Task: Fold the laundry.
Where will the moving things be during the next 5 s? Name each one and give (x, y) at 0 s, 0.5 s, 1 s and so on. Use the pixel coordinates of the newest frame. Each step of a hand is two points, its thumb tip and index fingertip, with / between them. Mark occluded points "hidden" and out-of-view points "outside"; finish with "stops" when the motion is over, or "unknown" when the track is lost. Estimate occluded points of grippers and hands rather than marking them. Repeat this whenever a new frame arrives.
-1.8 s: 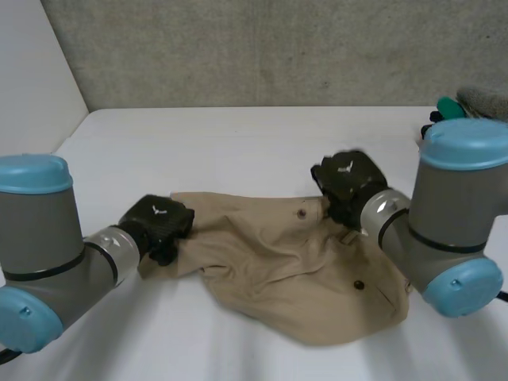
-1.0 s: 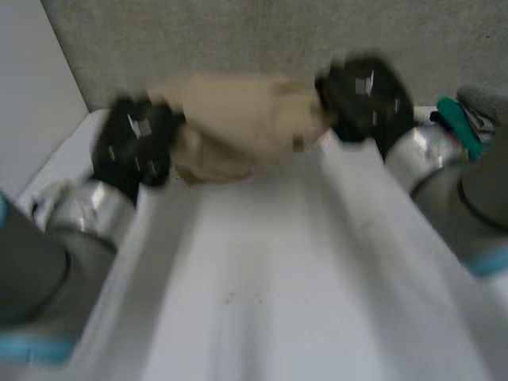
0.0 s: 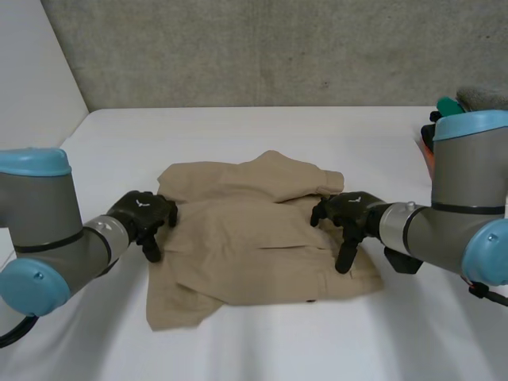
tan shorts: (256, 237) (256, 237) (256, 237) (256, 237) (256, 237) (256, 237) (256, 238) (256, 238) (249, 222) (243, 220) (241, 219)
left robot hand: (155, 258)/(172, 223) (158, 257)/(175, 218) (161, 256)/(179, 214) (169, 265)/(184, 231) (170, 259)/(184, 225) (171, 252)/(184, 219) (168, 262)/(180, 233) (170, 262)/(181, 237) (154, 171)/(161, 152) (160, 149)/(163, 135) (164, 143)/(166, 131)
right robot hand: (341, 269)/(314, 223) (341, 261)/(316, 216) (341, 253)/(317, 210) (340, 269)/(318, 228) (343, 267)/(321, 229) (347, 265)/(324, 230) (335, 259)/(320, 233) (334, 251)/(325, 229) (355, 169)/(345, 152) (347, 262)/(330, 209) (307, 297)/(299, 252)

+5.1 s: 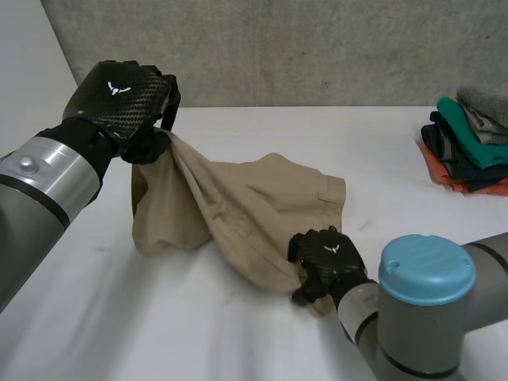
tan shorts: (240, 218) (255, 228) (274, 81) (270, 139) (282, 226) (286, 83) (256, 117) (262, 210) (261, 263) (258, 259) (258, 257)
left robot hand: (164, 141)/(167, 129) (166, 231)/(175, 215) outside (171, 183)/(179, 160) (137, 228)/(149, 209) outside (159, 117)/(168, 95) (159, 270)/(187, 228) (177, 249)/(208, 201) (199, 202)/(217, 175) (183, 205)/(197, 182)
right robot hand: (298, 298)/(292, 259) (363, 215)/(353, 193) outside (371, 187)/(360, 167) (411, 206)/(397, 189) outside (356, 129)/(348, 110) (369, 249)/(354, 231) (375, 307)/(356, 285) (375, 298)/(355, 274) (375, 297)/(356, 272)

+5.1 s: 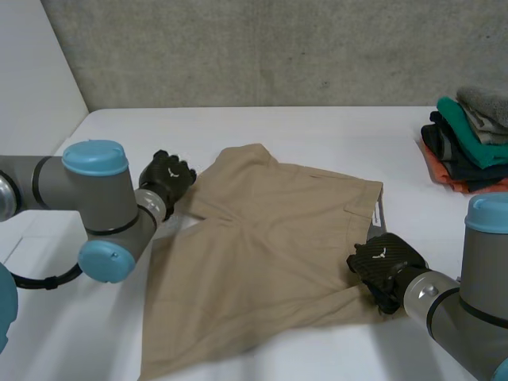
tan shorts: (258, 257) (260, 256) (262, 251) (275, 264) (290, 208) (282, 213) (278, 212) (283, 217) (288, 223) (285, 225) (281, 226)
left robot hand: (179, 205)/(191, 183) (157, 317)/(181, 255) (168, 369)/(187, 332) (183, 292)/(203, 260) (228, 167)/(239, 145) (213, 180)/(233, 110) (205, 205)/(225, 130) (222, 193)/(245, 120) (239, 181)/(264, 109) (242, 192)/(268, 123) (241, 208)/(268, 144)
right robot hand: (375, 297)/(356, 271) (373, 289)/(360, 266) (373, 280)/(364, 257) (379, 323)/(360, 300) (373, 194)/(362, 168) (383, 262)/(371, 200) (403, 238)/(400, 216) (373, 212)/(369, 166) (343, 185)/(339, 116) (338, 191)/(329, 121) (339, 204)/(324, 140)

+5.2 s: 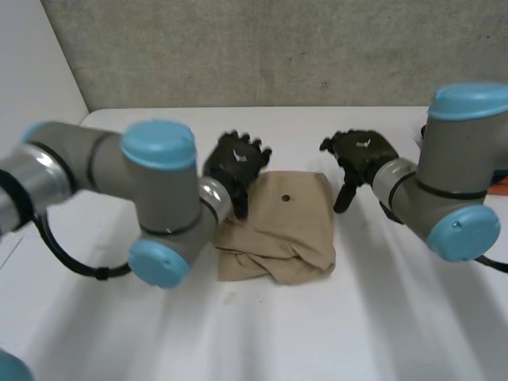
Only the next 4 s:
tan shorts: (279, 227) (280, 227) (281, 228) (282, 226) (282, 226) (285, 218) (331, 185) (403, 138) (476, 90)
left robot hand: (241, 215)/(268, 152) (238, 209)/(274, 141) (236, 206)/(280, 132) (239, 214)/(293, 132) (240, 218)/(296, 136) (240, 219)/(295, 137) (237, 216)/(291, 133) (232, 210)/(285, 127) (226, 204)/(280, 120)
right robot hand: (339, 209)/(322, 148) (326, 231)/(305, 166) (314, 251)/(290, 183) (303, 265)/(285, 196) (297, 281)/(280, 214) (297, 262)/(282, 205) outside outside outside

